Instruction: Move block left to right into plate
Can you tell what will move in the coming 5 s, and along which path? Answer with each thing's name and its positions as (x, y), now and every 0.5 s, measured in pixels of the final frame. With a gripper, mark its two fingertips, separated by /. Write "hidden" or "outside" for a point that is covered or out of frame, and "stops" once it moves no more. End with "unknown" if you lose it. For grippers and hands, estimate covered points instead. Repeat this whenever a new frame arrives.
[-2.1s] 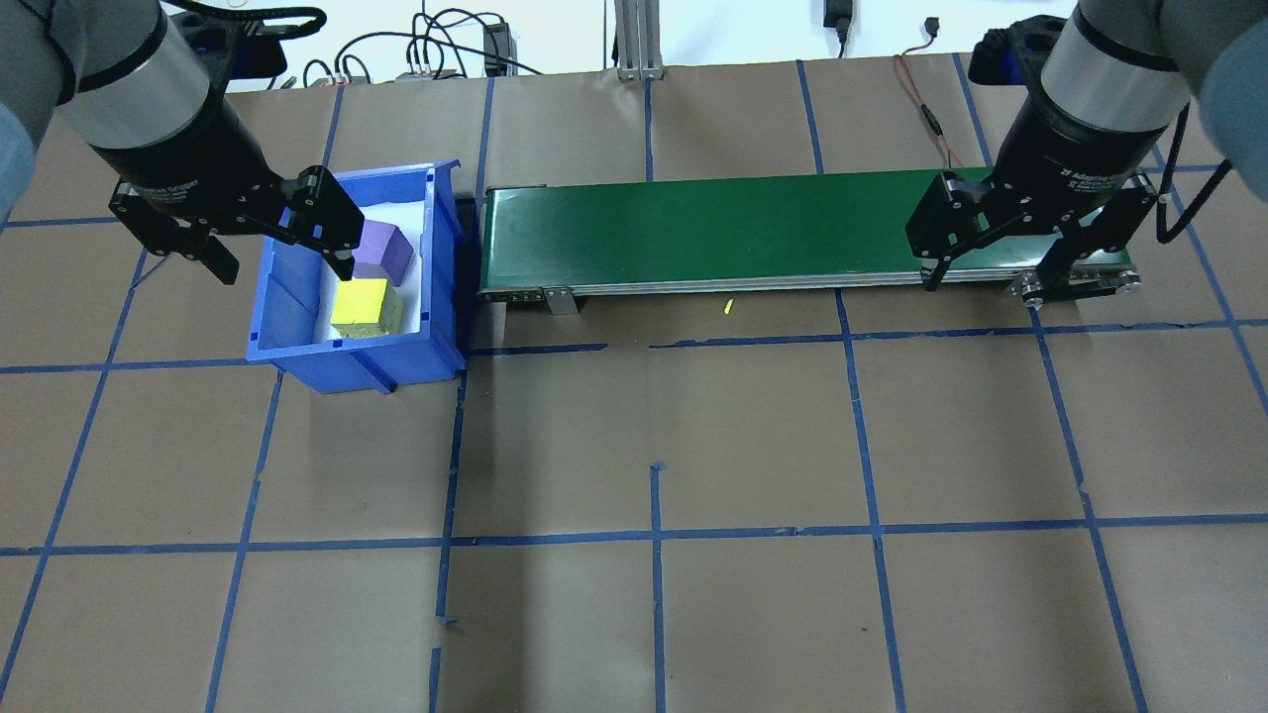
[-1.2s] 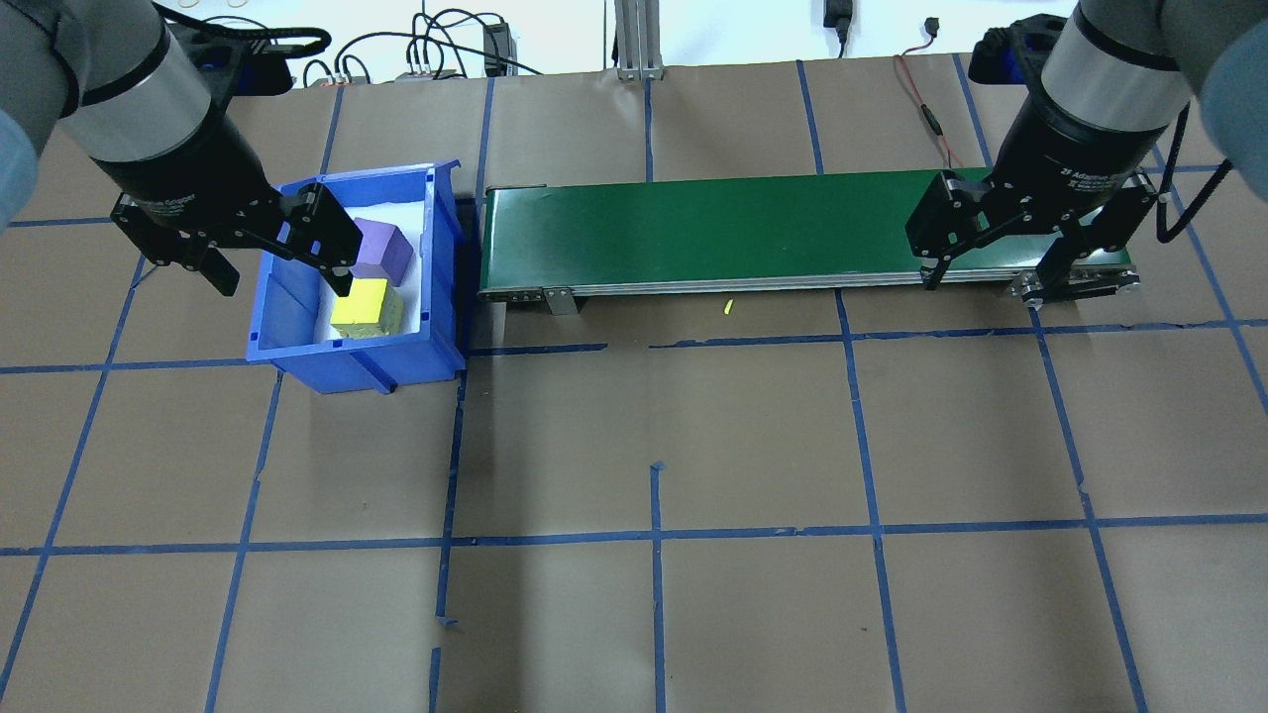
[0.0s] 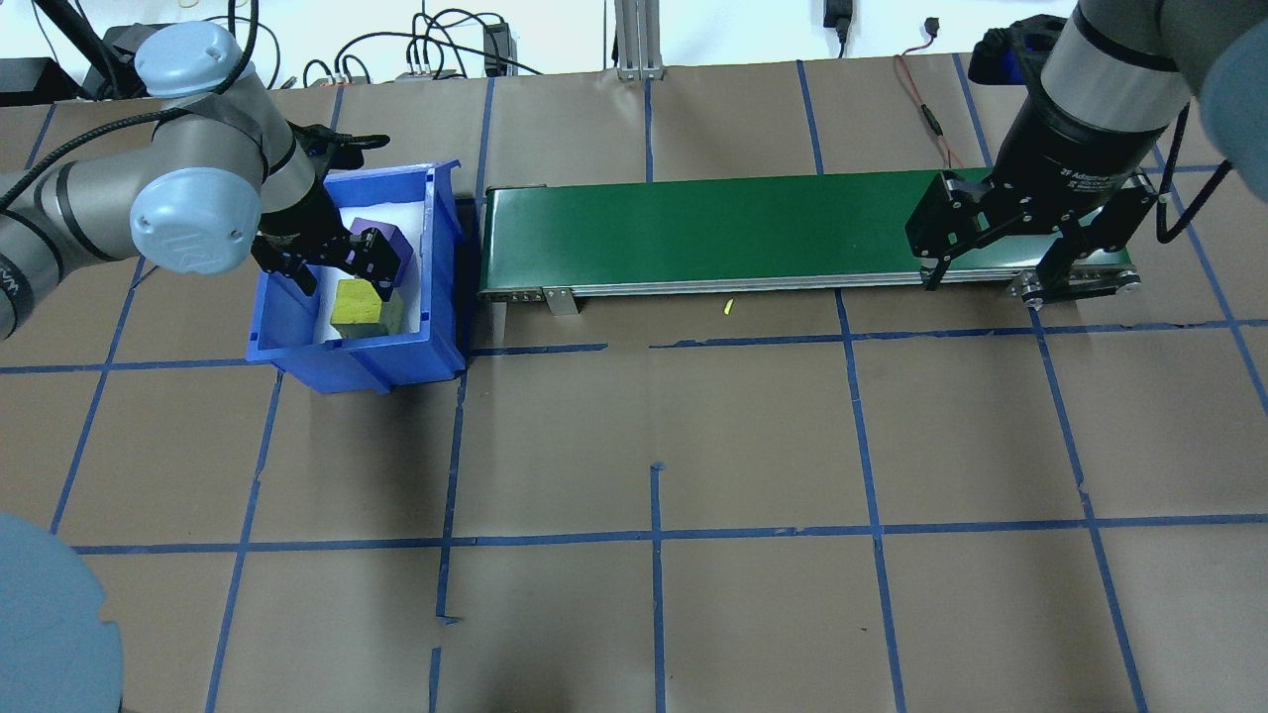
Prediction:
yellow block: (363, 309) (362, 309) (352, 290) (357, 231) (444, 201) (533, 227) (551, 243) (581, 234) (608, 232) (633, 232) (662, 230)
left gripper: (309, 293)/(386, 297) (321, 310)/(389, 313) (321, 291)/(373, 300) (319, 227)/(372, 237) (407, 199)/(463, 206) (501, 225)/(555, 230) (492, 230)/(559, 230) (432, 170)/(514, 161) (335, 186)/(412, 170) (338, 236)/(412, 221) (349, 244)/(402, 244)
right gripper: (929, 287)/(1044, 283) (929, 287)/(1044, 283) (929, 287)/(1044, 283) (929, 287)/(1044, 283) (933, 287)/(1047, 283) (941, 287)/(1054, 283) (931, 278)/(1040, 277) (856, 227)/(945, 240) (795, 180)/(870, 208) (771, 175)/(841, 203) (759, 173)/(824, 203)

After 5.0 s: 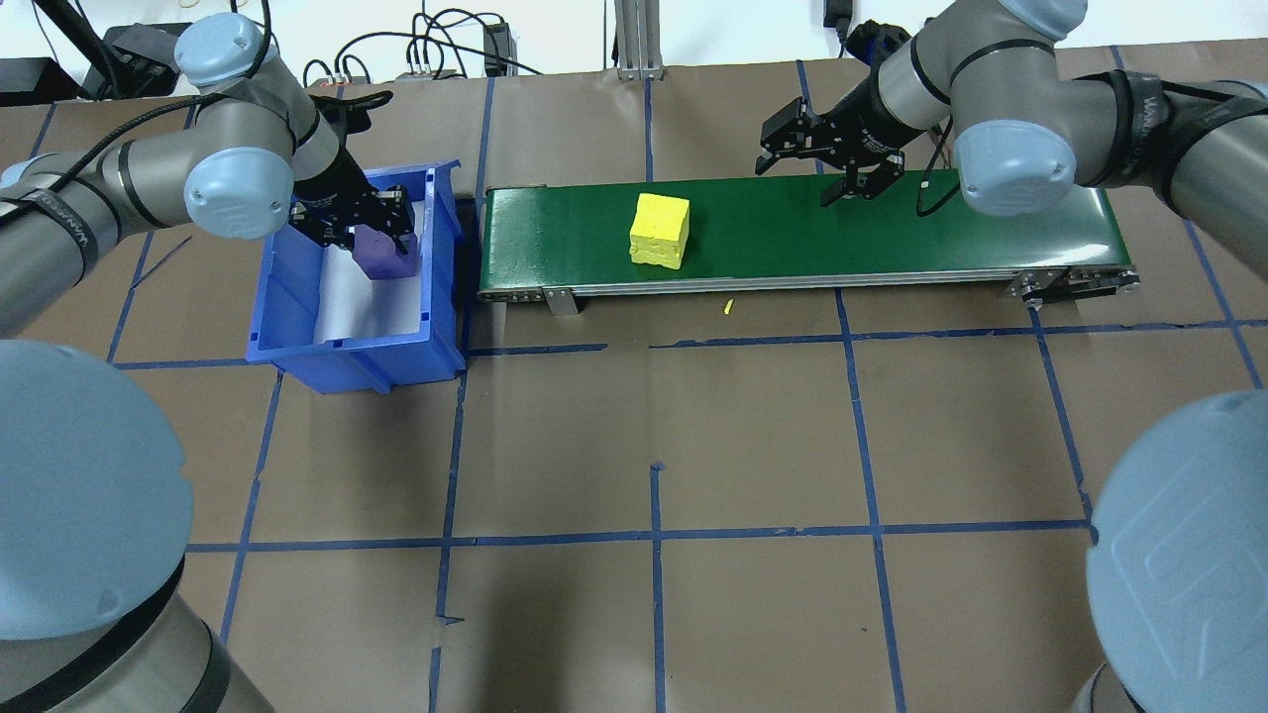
yellow block: (660, 230) (688, 228) (714, 227) (738, 226) (766, 225) (787, 225) (812, 228) (831, 216) (1038, 230) hidden hidden
purple block: (386, 250) (359, 201) (407, 193) (485, 204) (534, 232) (557, 238) (583, 234) (606, 234) (635, 232) (660, 230) (687, 230)
left gripper: (351, 248)/(404, 248) (322, 197)/(381, 201) (369, 188)/(429, 194) (451, 198)/(508, 206) (489, 220)/(553, 227) (445, 220)/(529, 220) (325, 207)/(425, 203) (244, 234)/(356, 235) (233, 247)/(349, 249) (232, 258)/(349, 257) (229, 263)/(347, 261)
right gripper: (759, 172)/(824, 202) (755, 187)/(819, 222) (747, 185)/(809, 225) (737, 171)/(797, 218) (744, 186)/(807, 228) (754, 195)/(821, 231) (777, 213)/(844, 235) (802, 207)/(868, 214) (1005, 231)/(1050, 216) outside outside

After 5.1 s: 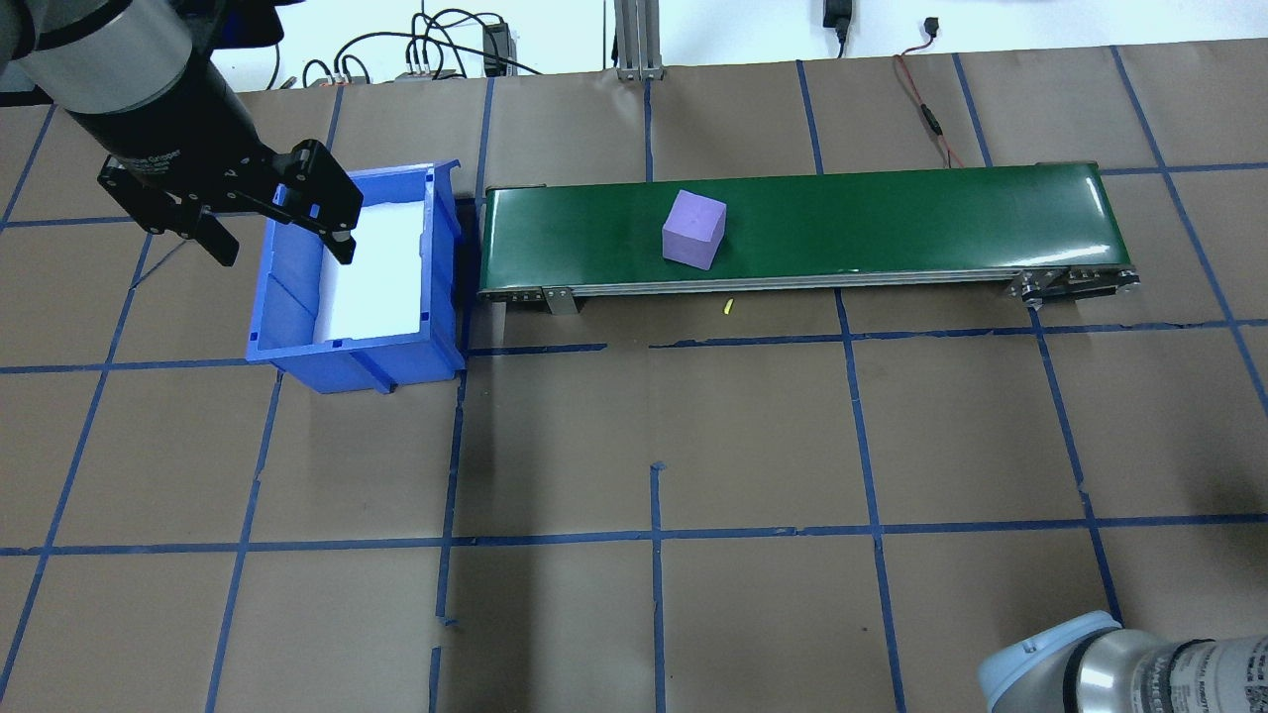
purple block: (693, 230) (719, 227) (749, 226) (775, 225) (801, 224) (821, 224) (854, 224) (875, 221) (884, 220) (926, 219) hidden
right gripper: outside outside outside outside (1065, 248)/(1126, 232) (907, 226)/(986, 232) (850, 218)/(920, 245) (847, 197)/(913, 224) (847, 200)/(915, 224) (892, 213)/(959, 219) outside

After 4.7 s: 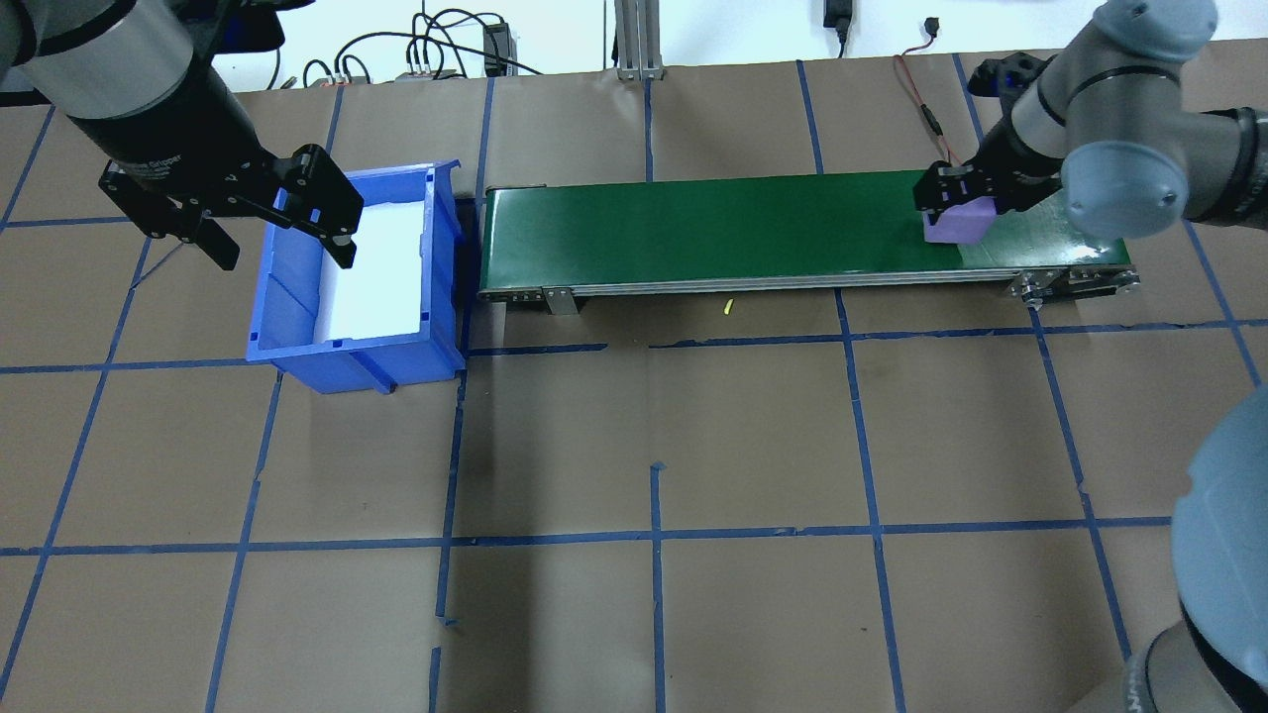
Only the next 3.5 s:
right gripper: (929, 218)/(995, 210) outside outside outside outside outside (962, 195)/(1070, 189) (856, 229)/(969, 235)

